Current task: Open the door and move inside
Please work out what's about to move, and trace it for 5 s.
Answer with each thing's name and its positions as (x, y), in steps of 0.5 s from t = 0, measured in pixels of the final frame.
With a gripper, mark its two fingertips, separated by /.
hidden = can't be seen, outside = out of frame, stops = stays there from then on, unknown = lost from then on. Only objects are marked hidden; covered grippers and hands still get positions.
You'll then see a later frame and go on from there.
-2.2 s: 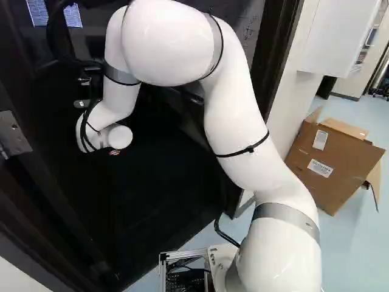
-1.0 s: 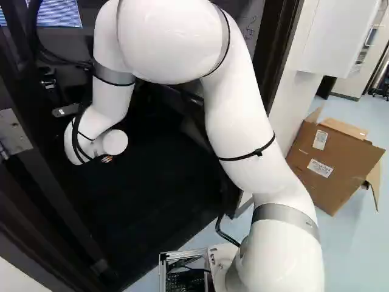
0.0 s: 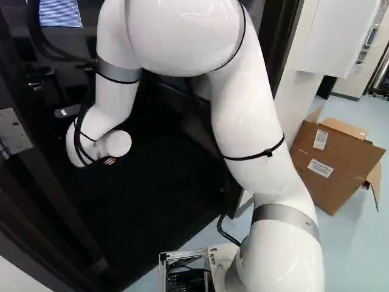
robot's right gripper: (62, 138)/(94, 127) (69, 137)/(101, 127) (76, 136)/(108, 126) (86, 137)/(117, 127) (97, 138)/(127, 128) (108, 138)/(138, 129) (120, 138)/(149, 130) (132, 138)/(160, 130) (143, 137)/(171, 130) (155, 135)/(182, 129) (166, 132)/(192, 128)

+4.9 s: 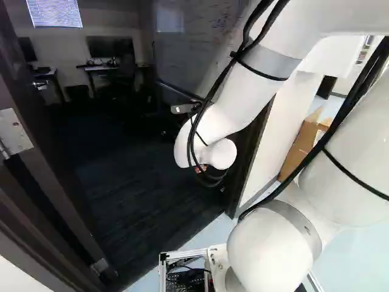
dark door with window: (38, 125) (38, 125) (39, 125) (40, 125) (38, 126) (33, 130) (40, 133) (55, 133) (67, 135) (69, 141) (63, 150)
robot's right gripper: (164, 132)/(190, 128) (174, 129)/(200, 127) (182, 128)/(208, 127) stops

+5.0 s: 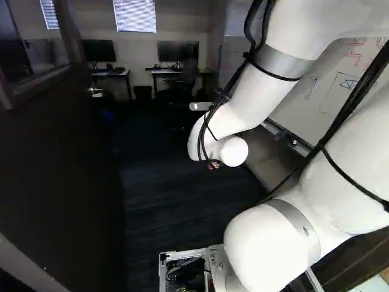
dark door with window: (63, 150) (61, 158) (60, 167) (53, 183) (46, 204) (38, 232) (31, 253) (25, 262) (18, 270) stops

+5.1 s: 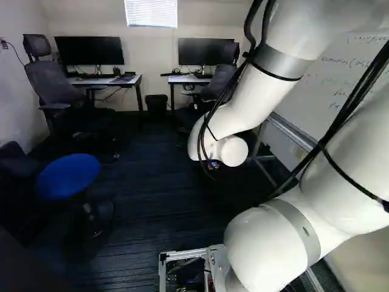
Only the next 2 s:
robot's right gripper: (183, 128)/(208, 127) (184, 128)/(210, 127) (191, 130)/(217, 128) (199, 131)/(225, 130) (201, 132)/(228, 131)

